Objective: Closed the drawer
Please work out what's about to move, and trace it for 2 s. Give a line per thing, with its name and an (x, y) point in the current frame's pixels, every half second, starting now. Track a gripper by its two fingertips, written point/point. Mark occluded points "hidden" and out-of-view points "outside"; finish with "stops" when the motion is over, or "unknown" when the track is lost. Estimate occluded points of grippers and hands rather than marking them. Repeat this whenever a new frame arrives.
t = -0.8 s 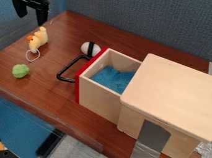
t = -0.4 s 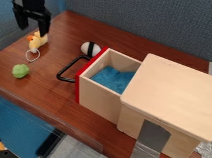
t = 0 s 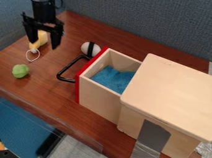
wooden drawer with red front and black handle: (106, 82) (106, 82) (110, 85) (125, 93) (142, 102)
black robot gripper: (33, 43)/(54, 49) (50, 62)/(68, 68) (64, 76)/(77, 81) (77, 82)/(82, 83) (92, 86)/(96, 87)

